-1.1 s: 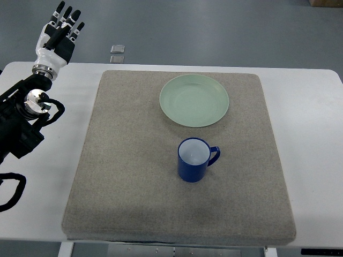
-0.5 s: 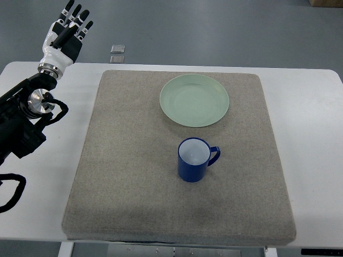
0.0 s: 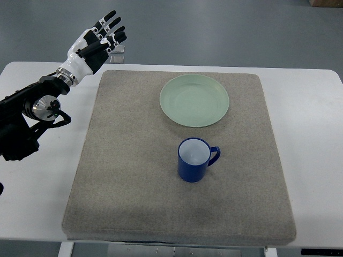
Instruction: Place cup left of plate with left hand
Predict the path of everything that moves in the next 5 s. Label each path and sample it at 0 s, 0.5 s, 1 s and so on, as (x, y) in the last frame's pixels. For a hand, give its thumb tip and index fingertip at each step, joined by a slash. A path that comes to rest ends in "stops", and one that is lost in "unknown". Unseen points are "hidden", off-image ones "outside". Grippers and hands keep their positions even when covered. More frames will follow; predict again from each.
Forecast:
blue mug with white interior: (196, 160) (196, 160) (196, 160) (196, 160) (196, 160) (196, 160) (197, 160) (197, 159) (199, 157) (198, 151) (196, 131)
black and white robot hand: (124, 35)/(114, 12) (127, 86)/(135, 52) (143, 120)/(159, 83) (158, 145)/(180, 107) (173, 163)/(196, 126) (184, 174)/(209, 137) (190, 176)/(213, 139) (194, 174)/(215, 139) (199, 169)/(216, 141) (200, 162)/(210, 135) (200, 141)/(206, 113)

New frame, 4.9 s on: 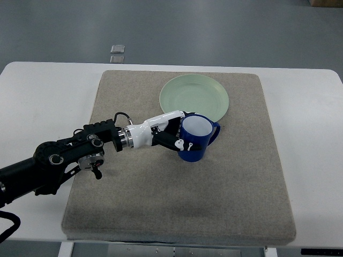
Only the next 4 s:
blue mug with white interior: (197, 138) (185, 110) (147, 84) (125, 81) (119, 78) (119, 85) stops
black and white robot hand: (200, 148)/(208, 120) (192, 119)/(191, 91) (159, 89)/(147, 66) (137, 84)/(122, 63) (132, 82)/(116, 61) (133, 88)/(117, 62) (126, 74)/(109, 45) (109, 35)/(86, 17) (99, 13)/(72, 0)

